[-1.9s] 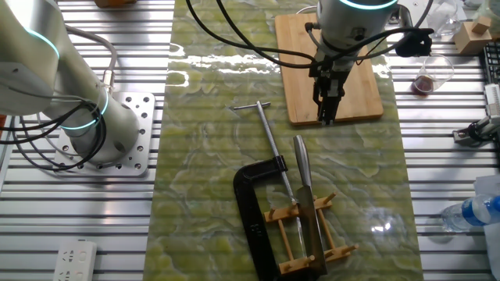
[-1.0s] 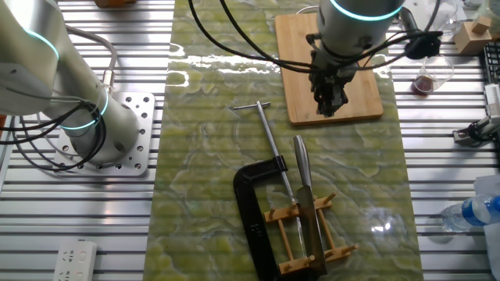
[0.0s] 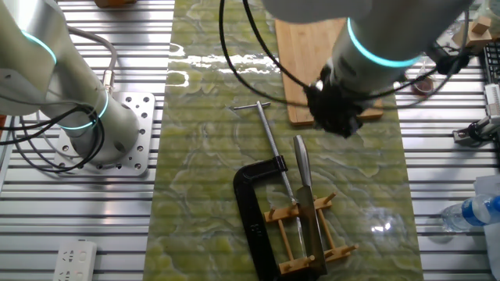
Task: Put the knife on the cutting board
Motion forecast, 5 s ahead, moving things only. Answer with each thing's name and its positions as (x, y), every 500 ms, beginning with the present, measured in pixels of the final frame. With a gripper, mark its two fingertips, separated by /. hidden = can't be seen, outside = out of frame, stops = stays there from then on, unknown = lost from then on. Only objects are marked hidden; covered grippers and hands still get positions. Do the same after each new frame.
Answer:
gripper: (319, 130)/(319, 130) (315, 148)/(315, 148) (314, 154)/(314, 154) (314, 154)/(314, 154) (315, 157)/(315, 157) (320, 181)/(320, 181) (319, 202)/(327, 203) (317, 210)/(326, 209) (318, 215)/(327, 214) (318, 222)/(328, 221) (316, 224)/(325, 223)

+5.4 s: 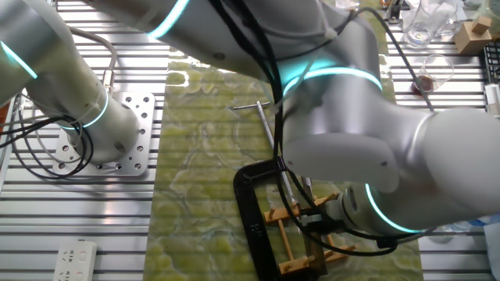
steel cleaver knife: (311, 212) (311, 212) (311, 212) (310, 213) (310, 214) (309, 215) (310, 207) (312, 183) (315, 158) (320, 133) (335, 119)
gripper: (313, 226)/(322, 224) (309, 226)/(318, 225) (308, 227)/(317, 226) (308, 226)/(316, 225) (313, 226)/(313, 225) (313, 222)/(313, 222) (313, 212)/(313, 212) (315, 199)/(316, 199) (314, 175)/(315, 175) (312, 154)/(313, 154) (314, 142)/(314, 142)

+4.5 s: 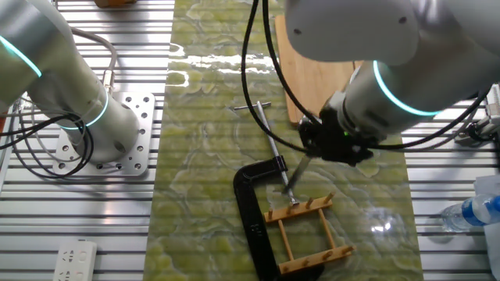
steel cleaver knife: (320, 133) (335, 119) (338, 121) (334, 119) (330, 111) (326, 93) (324, 79) (324, 79) (326, 77) (336, 68) (348, 57)
gripper: (312, 154)/(313, 154) (314, 142)/(314, 142) (314, 140)/(314, 141) (314, 137)/(314, 137) (310, 100)/(310, 101) (308, 82)/(308, 83) (308, 82)/(308, 82) (307, 82)/(307, 82) (308, 82)/(308, 82) (324, 69)/(324, 69) (330, 62)/(331, 62)

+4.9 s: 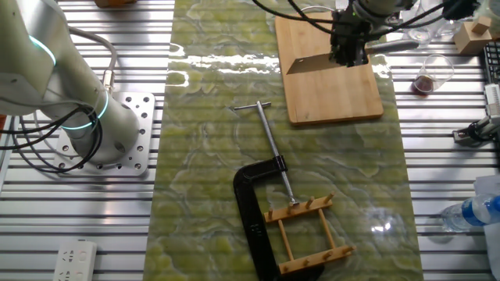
steel cleaver knife: (348, 57) (347, 56) (346, 55) (345, 54) (342, 41) (341, 38) (341, 36) (341, 35) (339, 29) (338, 20) (337, 20)
gripper: (332, 61)/(332, 61) (332, 61)/(332, 62) (331, 61)/(331, 62) (330, 58)/(330, 59) (325, 44)/(325, 44) (325, 42)/(325, 42) (326, 42)/(326, 42) (325, 42)/(325, 42) (324, 33)/(324, 33) (322, 23)/(322, 23) (322, 23)/(322, 23)

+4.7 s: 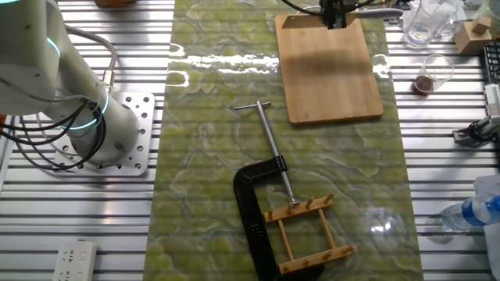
steel cleaver knife: (337, 18) (337, 21) (336, 24) (336, 27) (335, 32) (334, 37) (333, 42) (333, 49) stops
gripper: (321, 22)/(321, 22) (321, 24)/(321, 24) (320, 28)/(320, 28) (319, 29)/(319, 29) (319, 32)/(319, 32) (318, 34)/(318, 34) (318, 35)/(318, 36) stops

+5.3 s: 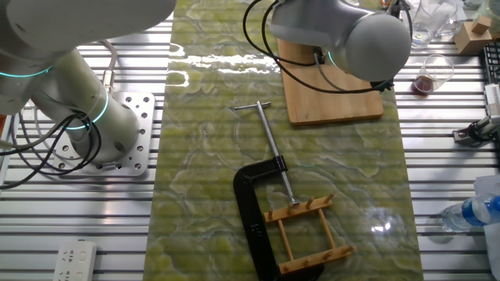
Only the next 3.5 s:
gripper: (317, 34)/(317, 42) (317, 34)/(317, 42) (316, 35)/(317, 43) (316, 35)/(317, 43) (317, 34)/(318, 44) (317, 32)/(318, 47) (319, 40)/(321, 49) (321, 51)/(321, 51)

